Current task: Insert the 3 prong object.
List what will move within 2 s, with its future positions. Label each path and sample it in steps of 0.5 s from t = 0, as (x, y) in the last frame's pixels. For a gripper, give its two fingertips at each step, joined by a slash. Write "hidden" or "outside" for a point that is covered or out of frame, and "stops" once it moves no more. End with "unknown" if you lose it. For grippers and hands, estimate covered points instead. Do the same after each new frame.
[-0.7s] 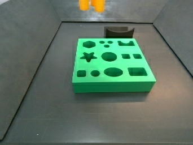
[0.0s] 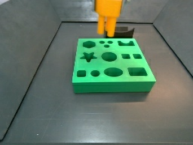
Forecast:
orange three-prong object: (108, 15) (108, 20) (107, 26) (107, 28) (106, 31)
robot gripper: (94, 11)/(121, 13) (95, 17)/(119, 21) (95, 24)/(117, 29) (96, 25)/(116, 31) (97, 28)/(113, 36)

